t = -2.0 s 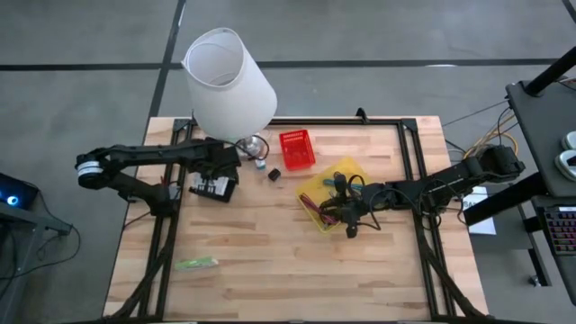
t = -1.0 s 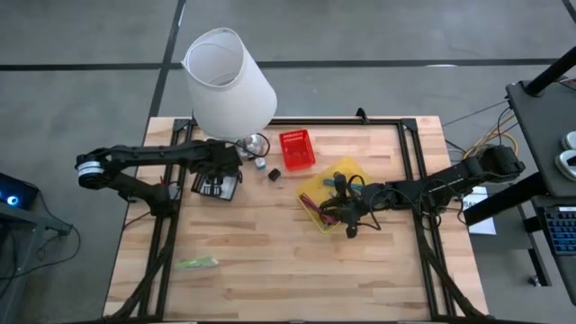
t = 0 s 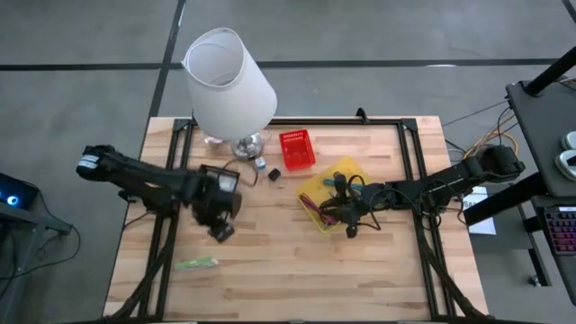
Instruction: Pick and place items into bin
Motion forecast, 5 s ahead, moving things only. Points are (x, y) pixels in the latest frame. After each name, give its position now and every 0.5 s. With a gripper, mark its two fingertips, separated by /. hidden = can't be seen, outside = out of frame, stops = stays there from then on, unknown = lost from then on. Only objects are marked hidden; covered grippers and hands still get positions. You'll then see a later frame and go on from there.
green and white packet: (196, 264) (196, 264) (196, 264) (196, 264) (196, 264) (196, 264) (195, 263) (189, 257) (203, 217) (214, 185) (215, 184)
robot's left gripper: (214, 226)/(220, 233) (196, 255)/(202, 264) (196, 257)/(202, 266) (196, 256)/(201, 265) (201, 253)/(208, 268) (203, 252)/(208, 269) (202, 260)/(203, 268) (196, 255)/(196, 257) (220, 207)/(220, 208) (220, 184)/(220, 185) (219, 180)/(218, 182)

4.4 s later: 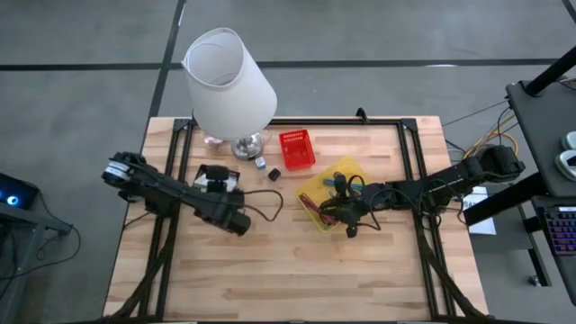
robot's left gripper: (221, 185)/(221, 186) (219, 180)/(218, 181) (220, 175)/(220, 179) (217, 180)/(215, 192) (219, 181)/(216, 194) (226, 179)/(225, 193) (214, 179)/(213, 185) (214, 190)/(214, 191) (225, 179)/(225, 180) (255, 163)/(257, 174) (257, 155)/(261, 167)

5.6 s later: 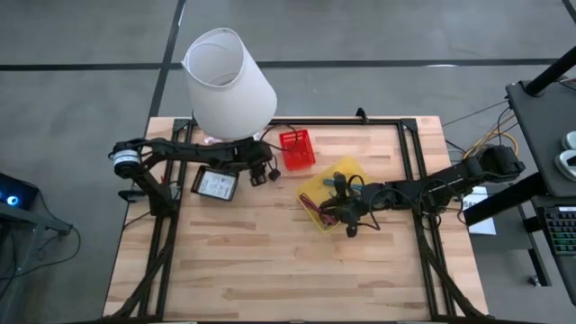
robot's left gripper: (260, 151)/(264, 163) (261, 152)/(265, 163) (257, 157)/(261, 168) (260, 155)/(265, 166) (263, 158)/(265, 163) (264, 157)/(267, 163) (267, 152)/(269, 158) (276, 148)/(278, 152) (276, 150)/(277, 152) (270, 152)/(275, 163) (268, 151)/(274, 162)

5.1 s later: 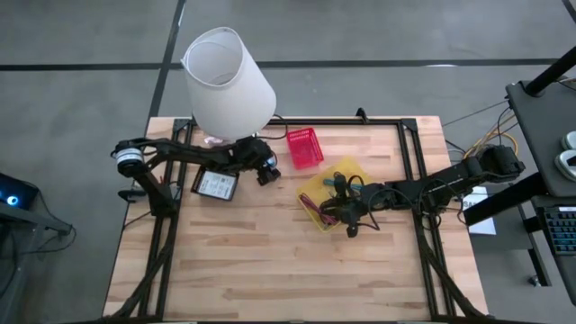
blue and white charger: (270, 162) hidden hidden hidden (285, 154) (295, 154) (302, 155) (305, 157) stops
robot's left gripper: (266, 151)/(272, 162) (270, 155)/(276, 166) (271, 157)/(275, 165) (274, 151)/(277, 157) (288, 146)/(291, 153) (300, 147)/(303, 154) (301, 144)/(306, 154) (301, 144)/(308, 161) (287, 157)/(294, 173) (276, 165)/(283, 180) (275, 163)/(281, 177)

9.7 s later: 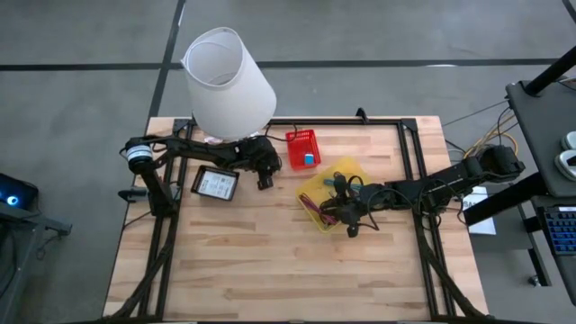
black charger: hidden (278, 158) (288, 155) (294, 155) (300, 156) stops
robot's left gripper: (275, 162)/(276, 169) (276, 154)/(278, 160) (286, 150)/(288, 156) (295, 151)/(297, 157) (298, 151)/(302, 167) (303, 176)/(304, 186) (270, 191)/(270, 195) (239, 186)/(239, 190) (232, 187)/(232, 191) stops
robot's right gripper: (320, 212)/(319, 209) (320, 212)/(319, 209) (320, 212)/(319, 209) (320, 212)/(319, 209) (320, 212)/(319, 209) (320, 212)/(319, 209) (320, 212)/(319, 209) (320, 212)/(319, 209) (316, 208)/(316, 205) (327, 179)/(327, 178) (356, 182)/(356, 182)

